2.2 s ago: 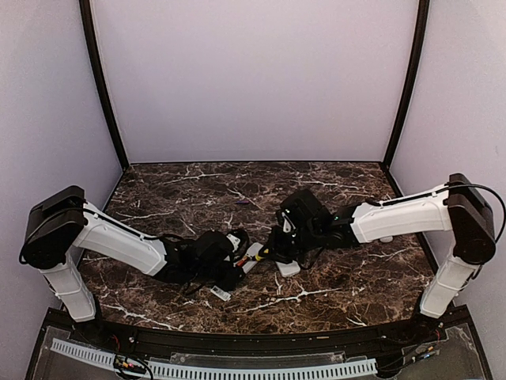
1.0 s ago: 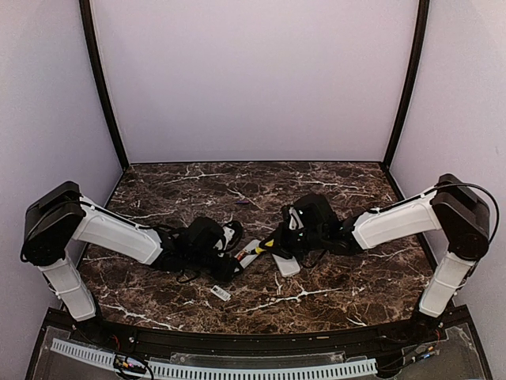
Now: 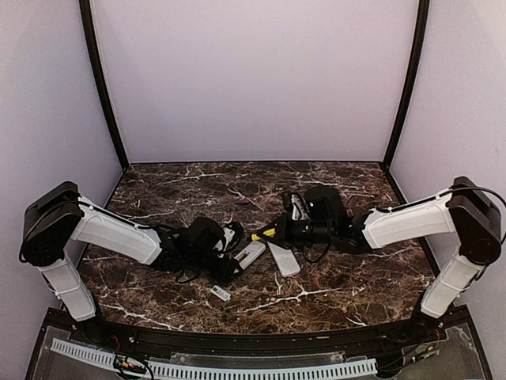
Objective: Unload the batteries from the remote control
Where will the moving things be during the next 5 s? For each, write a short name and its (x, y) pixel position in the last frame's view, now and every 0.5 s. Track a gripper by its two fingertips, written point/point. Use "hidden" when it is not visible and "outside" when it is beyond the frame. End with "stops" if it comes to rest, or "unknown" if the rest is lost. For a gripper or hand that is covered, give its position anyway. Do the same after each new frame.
narrow white remote control: (247, 257) (231, 246) (217, 237) stops
yellow-handled screwdriver: (259, 236) (277, 228) (294, 222) (306, 223) (319, 229) (319, 239) (318, 248) hidden hidden (318, 248) (318, 248)
robot's left gripper: (227, 264)/(240, 271) (217, 251)/(231, 257) (201, 244)/(216, 248) (196, 245)/(221, 250) (178, 184)/(203, 183) (167, 174)/(192, 173) (169, 177)/(193, 176) (159, 169)/(184, 170) (155, 173)/(181, 175) (154, 173)/(179, 177) (131, 164)/(157, 165)
robot's right gripper: (259, 234)/(261, 235) (278, 220)/(281, 222) (294, 219)/(298, 220) (307, 220)/(310, 222) (321, 226)/(324, 227) (321, 229)/(329, 235) (327, 216)/(348, 226) (313, 207)/(337, 210) (284, 261)/(312, 256) (280, 264)/(304, 258) (277, 269)/(296, 263)

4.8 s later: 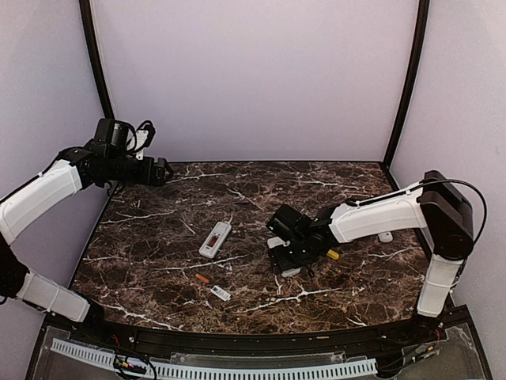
wide white remote control: (284, 256) (281, 255) (277, 247) (270, 244) (258, 239) (253, 237) (246, 237) stops
plain white battery cover: (277, 241) (274, 241) (267, 234) (258, 230) (245, 225) (238, 224) (232, 224) stops
robot's left gripper: (146, 170)/(172, 173) (126, 162)/(152, 161) (160, 176)/(181, 181) (186, 179)/(200, 182) (214, 204)/(224, 203) (222, 225)/(234, 221) (225, 225)/(235, 219) (226, 225)/(233, 221) stops
robot's right gripper: (273, 266)/(297, 259) (278, 269)/(294, 263) (277, 266)/(292, 258) (276, 264)/(286, 253) (263, 257)/(273, 245) (258, 254)/(268, 242) (251, 255)/(262, 242) (251, 255)/(261, 242) (251, 254)/(261, 240) (251, 254)/(262, 240) (255, 255)/(266, 241)

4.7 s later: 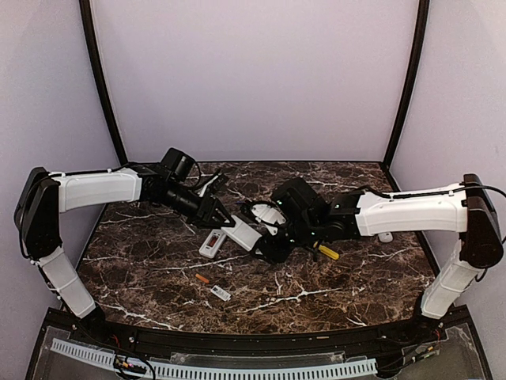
wide white remote control: (246, 235) (247, 236) (248, 236) (255, 240) (260, 244) (263, 252) (260, 263) (259, 269) (254, 273) stops
plain white battery cover: (231, 223) (231, 222) (230, 220) (223, 212) (210, 209) hidden (178, 241) stops
robot's left gripper: (228, 227)/(233, 224) (227, 224)/(232, 222) (230, 223)/(232, 222) (232, 221)/(234, 220) (206, 206)/(207, 206) (175, 230)/(178, 230) (172, 235)/(181, 235) (175, 217)/(192, 215) (186, 219)/(202, 217) (216, 234)/(230, 229) (223, 239)/(236, 233)
robot's right gripper: (252, 254)/(262, 241) (256, 255)/(267, 242) (257, 257)/(268, 243) (260, 258)/(272, 246) (266, 260)/(278, 249) (266, 269)/(280, 260) (261, 276)/(275, 270) (256, 280)/(272, 275) (246, 284)/(269, 278) (251, 280)/(273, 276) (244, 286)/(263, 282)

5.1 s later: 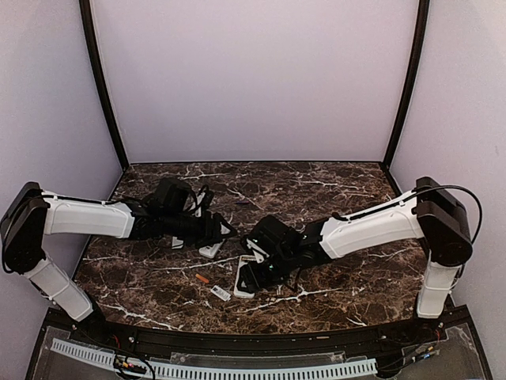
yellow-handled screwdriver: hidden (318, 248) (318, 248) (318, 248) (319, 249) (319, 249) (317, 248) (314, 246) (280, 241) (253, 236) (254, 235)
robot's left gripper: (222, 239)/(236, 233) (216, 237)/(231, 232) (184, 183)/(199, 179) (173, 184)/(189, 183) (170, 183)/(186, 182) (171, 185)/(187, 184) (172, 186)/(188, 185) (177, 190)/(192, 189) (201, 196)/(210, 196) (221, 212)/(229, 204) (230, 221)/(239, 214)
robot's right gripper: (238, 289)/(257, 283) (236, 279)/(258, 271) (299, 241)/(323, 239) (319, 239)/(339, 239) (313, 251)/(332, 249) (311, 257)/(327, 255) (314, 258)/(324, 257) (317, 252)/(321, 251) (286, 243)/(290, 241) (258, 249)/(261, 246) (260, 244)/(263, 241)

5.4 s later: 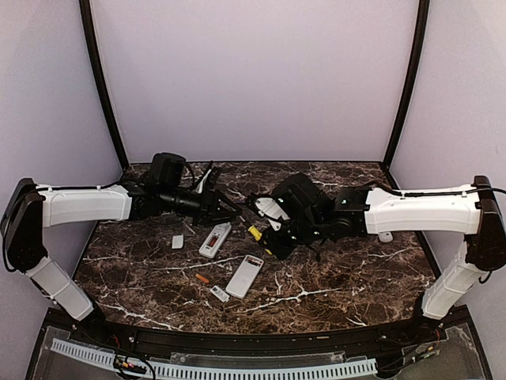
yellow-handled screwdriver: (255, 232) (255, 232) (255, 230) (254, 227) (248, 210) (246, 198) (246, 195) (245, 195) (251, 187) (282, 196) (296, 208)
robot's left gripper: (236, 218)/(241, 212) (240, 217)/(242, 214) (243, 217)/(244, 215) (243, 214)/(243, 214) (229, 195)/(230, 194) (224, 179)/(224, 179) (222, 179)/(222, 179) (221, 178)/(221, 177) (215, 191)/(218, 189) (212, 233)/(227, 231) (227, 250)/(243, 249)
robot's right gripper: (261, 243)/(264, 240) (261, 243)/(264, 240) (260, 242)/(264, 239) (257, 244)/(268, 234) (257, 226)/(282, 218) (244, 202)/(256, 200) (239, 197)/(245, 196) (241, 196)/(243, 195) (248, 190)/(250, 189) (285, 194)/(288, 194) (295, 212)/(299, 212)

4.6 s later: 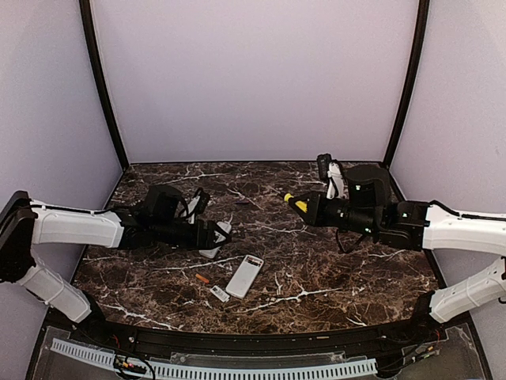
yellow-handled screwdriver: (293, 201) (297, 211) (299, 213) (300, 212) (308, 213) (300, 232) (288, 255) (280, 274) stops
robot's left gripper: (215, 241)/(231, 239) (232, 251)/(248, 250) (242, 256)/(258, 254) (256, 260)/(270, 259) (267, 265)/(280, 267) (236, 259)/(255, 259) (222, 274)/(238, 272) (220, 276)/(234, 275) (220, 277)/(232, 276) stops
robot's right gripper: (290, 202)/(294, 202) (296, 212)/(300, 213) (297, 214)/(301, 214) (299, 214)/(303, 214) (306, 212)/(310, 213) (308, 247)/(312, 247) (282, 272)/(287, 272) (279, 277)/(284, 276) stops

